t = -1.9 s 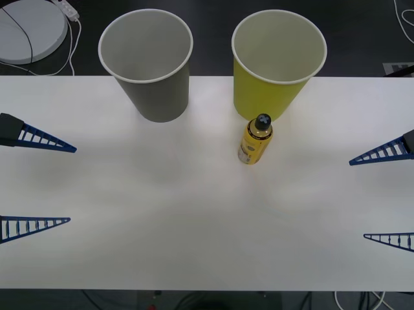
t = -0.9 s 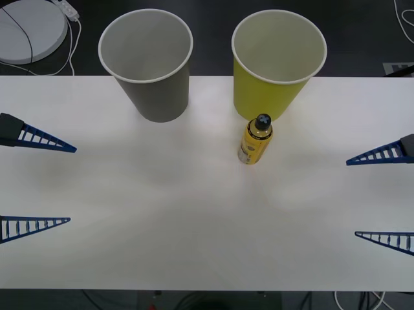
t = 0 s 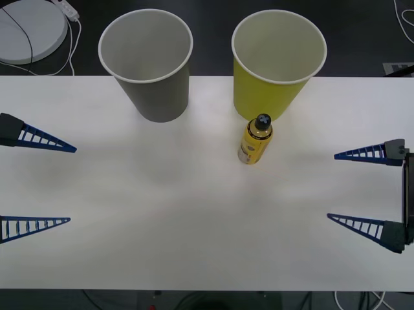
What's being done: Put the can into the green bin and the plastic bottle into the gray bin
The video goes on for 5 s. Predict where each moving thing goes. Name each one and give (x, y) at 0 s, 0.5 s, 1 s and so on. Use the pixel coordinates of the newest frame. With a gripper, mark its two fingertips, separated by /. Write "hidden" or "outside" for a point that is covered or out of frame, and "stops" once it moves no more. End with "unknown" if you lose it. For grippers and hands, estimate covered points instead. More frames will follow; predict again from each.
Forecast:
robot's right gripper: (330, 215)/(336, 160) (315, 201)/(329, 154) (306, 187)/(328, 147) (291, 178)/(318, 144) (277, 172)/(305, 140) (264, 166)/(291, 135) (253, 161)/(279, 131) (243, 155)/(269, 126) (235, 151)/(261, 122) (232, 152)/(258, 123) (240, 143)/(249, 132)

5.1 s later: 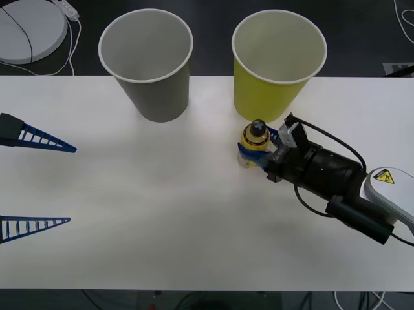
yellow plastic bottle with black cap: (254, 145) (255, 143) (257, 141) (262, 140) (272, 132) (291, 124) (297, 113) (292, 101) (286, 91) (273, 76) (256, 59)
robot's right gripper: (241, 142)/(248, 133) (242, 140)/(248, 133) (244, 137)/(250, 130) (250, 135)/(256, 128) (259, 127)/(265, 120) (280, 119)/(286, 111) (285, 106)/(291, 99) (277, 91)/(282, 85) (271, 82)/(276, 76) (258, 68)/(264, 63) (234, 49)/(240, 43)

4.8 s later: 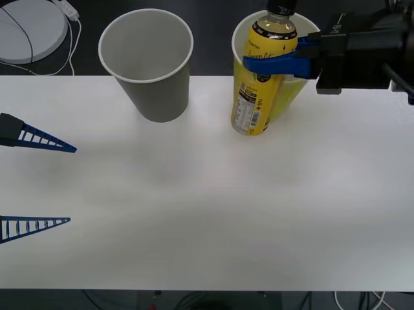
yellow plastic bottle with black cap: (265, 67) (243, 47) (222, 28) (209, 21) (196, 16) (184, 11) (177, 9) (173, 11) (168, 13) (153, 14) (139, 15)
robot's right gripper: (246, 58)/(252, 53) (222, 36)/(228, 30) (203, 14)/(210, 10) (187, 3)/outside (175, 2)/outside (164, 3)/(172, 0) (156, 1)/outside (158, 6)/(167, 3) (153, 11)/(162, 7) (140, 18)/(150, 13) (120, 14)/(130, 9)

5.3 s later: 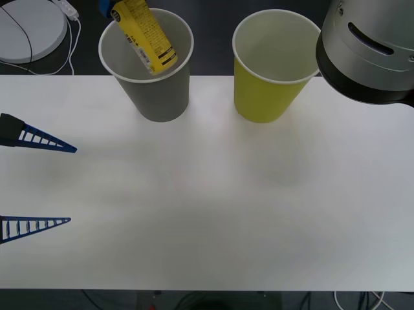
yellow plastic bottle with black cap: (131, 16) (146, 37) (160, 57) (169, 71) stops
robot's right gripper: (117, 12)/(127, 7) (110, 10)/(124, 3) (89, 17)/outside (87, 19)/outside (93, 17)/outside (108, 23)/(145, 0) (117, 32)/(149, 8) (130, 42)/(156, 16) (150, 54)/(170, 26) (180, 72)/(191, 40) (222, 98)/(222, 57)

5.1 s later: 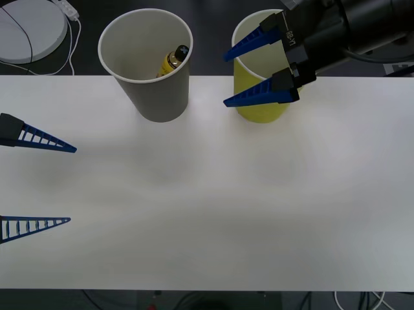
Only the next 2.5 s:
robot's right gripper: (228, 102)/(226, 60) (260, 133)/(253, 83) (285, 160)/(277, 103) (303, 186)/(295, 123) (307, 195)/(299, 131) (305, 193)/(298, 130)

